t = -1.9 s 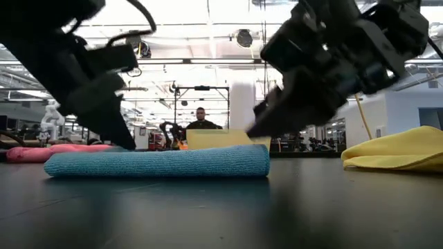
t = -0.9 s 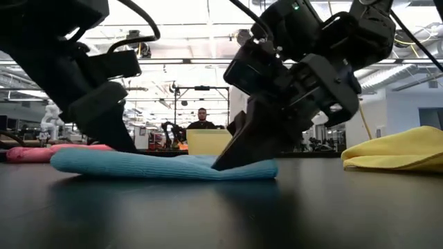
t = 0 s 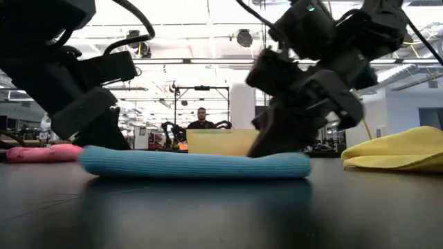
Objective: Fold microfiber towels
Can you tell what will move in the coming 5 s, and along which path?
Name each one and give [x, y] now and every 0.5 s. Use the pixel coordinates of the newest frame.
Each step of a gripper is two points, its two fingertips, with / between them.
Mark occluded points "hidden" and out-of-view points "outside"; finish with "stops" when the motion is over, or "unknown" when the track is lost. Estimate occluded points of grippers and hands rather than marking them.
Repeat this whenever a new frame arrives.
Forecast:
blue microfiber towel: [194, 164] [208, 165] [211, 165] [209, 165] [199, 165] [199, 165] [197, 168] [195, 170] [192, 172] [239, 153] [243, 132]
left gripper: [132, 156]/[129, 154] [154, 150]/[151, 148] [157, 144]/[154, 142] [156, 136]/[157, 132] [150, 127]/[159, 113] [181, 145]/[183, 138] [179, 145]/[181, 139] [177, 146]/[179, 141] [174, 147]/[177, 143] [166, 161]/[171, 153] [156, 165]/[161, 155]
right gripper: [250, 160]/[246, 156] [245, 128]/[242, 125] [261, 132]/[258, 117] [269, 132]/[265, 115] [262, 127]/[259, 124] [244, 105]/[239, 97] [228, 131]/[223, 119] [212, 158]/[207, 140] [196, 184]/[190, 162] [256, 153]/[251, 134] [258, 108]/[252, 90]

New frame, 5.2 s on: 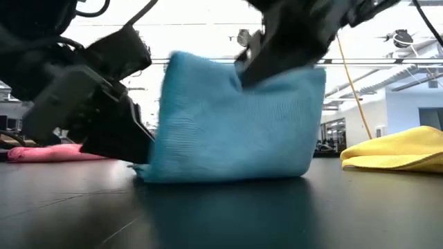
blue microfiber towel: [234, 123] [216, 129] [205, 120] [204, 145] [204, 148] [204, 150] [205, 152] [205, 154] [205, 157] [206, 158] [217, 156]
left gripper: [151, 165]/[156, 154] [143, 165]/[150, 158] [145, 166]/[152, 159] [138, 144]/[141, 141] [144, 172]/[147, 166] [136, 172]/[140, 167] [133, 167]/[137, 163] [136, 155]/[139, 151] [139, 143]/[142, 139] [168, 115]/[172, 109] [166, 130]/[171, 124]
right gripper: [244, 86]/[237, 68] [222, 99]/[221, 89] [202, 83]/[200, 75] [195, 129]/[192, 123] [190, 134]/[188, 128] [193, 133]/[190, 127] [197, 132]/[195, 126] [205, 132]/[202, 127] [212, 132]/[209, 128] [211, 125]/[208, 122] [234, 138]/[231, 135]

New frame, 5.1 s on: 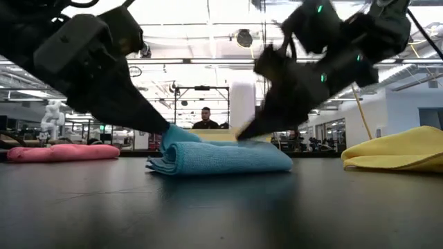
blue microfiber towel: [219, 156] [219, 158] [216, 157] [212, 158] [210, 158] [210, 157] [212, 157] [215, 157] [220, 157] stops
left gripper: [166, 133]/[170, 127] [166, 145]/[170, 141] [161, 136]/[165, 131] [160, 150]/[163, 145] [160, 142]/[163, 137] [172, 124]/[176, 118] [192, 111]/[196, 101] [207, 109]/[211, 97] [213, 120]/[218, 112] [217, 129]/[222, 123] [206, 125]/[210, 121]
right gripper: [239, 140]/[236, 137] [238, 144]/[235, 140] [236, 123]/[233, 119] [251, 145]/[249, 142] [251, 148]/[248, 145] [253, 137]/[250, 134] [265, 127]/[261, 123] [273, 126]/[265, 119] [276, 137]/[257, 123] [275, 149]/[251, 129] [261, 158]/[251, 140]

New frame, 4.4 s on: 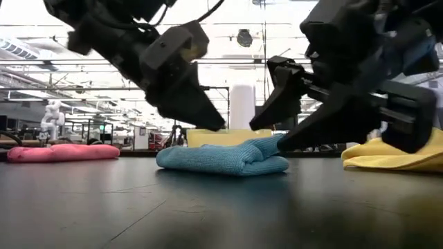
blue microfiber towel: [224, 158] [222, 158] [223, 157] [233, 156] [238, 156] [237, 157] [237, 142] [224, 101] [219, 110] [221, 128] [218, 136]
left gripper: [219, 130]/[224, 124] [208, 126]/[213, 121] [203, 124]/[207, 121] [219, 134]/[223, 130] [229, 141]/[233, 135] [232, 141]/[236, 136] [181, 103]/[184, 100] [152, 105]/[155, 101] [145, 110]/[148, 105] stops
right gripper: [278, 147]/[251, 127] [264, 156]/[251, 138] [253, 163]/[252, 146] [258, 156]/[254, 140] [273, 145]/[253, 131] [270, 166]/[256, 143] [259, 138]/[265, 118] [235, 83]/[239, 74] [224, 91]/[229, 87] [229, 114]/[237, 118] [221, 128]/[235, 132]

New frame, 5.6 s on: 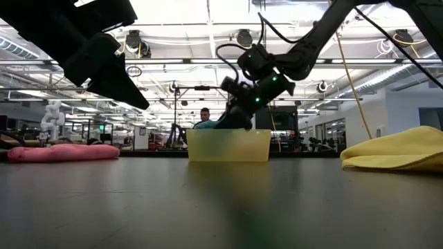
yellow microfiber towel: [404, 151] [404, 151] [404, 151] [404, 151] [404, 151] [404, 151] [404, 151] [398, 153] [367, 156] [350, 124] [296, 89]
left gripper: [145, 109]/[149, 105] [147, 108]/[151, 104] [154, 110]/[159, 105] [154, 110]/[158, 105] [154, 110]/[158, 105] [152, 107]/[156, 103] [154, 104]/[159, 99] [159, 105]/[163, 100] [159, 105]/[163, 100] [175, 92]/[179, 89] [186, 63]/[190, 60]
right gripper: [213, 131]/[220, 134] [215, 114]/[213, 110] [217, 140]/[223, 142] [219, 141]/[224, 142] [214, 131]/[217, 132] [253, 120]/[250, 117] [338, 130]/[335, 126] [397, 142]/[391, 138] [371, 149]/[365, 146] [307, 58]/[305, 54] [285, 17]/[277, 10]

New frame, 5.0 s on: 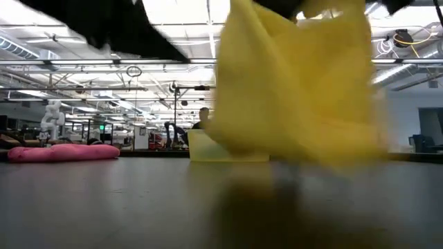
yellow microfiber towel: [296, 89] [306, 131] [300, 158] [293, 164] [288, 163] [288, 163] [287, 162] [285, 162] [266, 150] [245, 139] [248, 145]
left gripper: [186, 63]/[190, 60] [164, 42]/[169, 34] [162, 80]/[167, 74] [149, 152]/[154, 145] [173, 141]/[177, 137] [158, 156]/[162, 151] [157, 153]/[161, 147] [156, 149]/[160, 144] [142, 116]/[149, 104] [122, 87]/[131, 71] [133, 102]/[136, 93]
right gripper: [285, 17]/[277, 10] [346, 82]/[329, 71] [336, 111]/[325, 104] [309, 118]/[306, 113] [310, 118]/[307, 113] [309, 116]/[305, 112] [308, 114]/[305, 110] [307, 113]/[304, 109] [315, 117]/[311, 110] [330, 134]/[319, 123] [339, 155]/[317, 142]

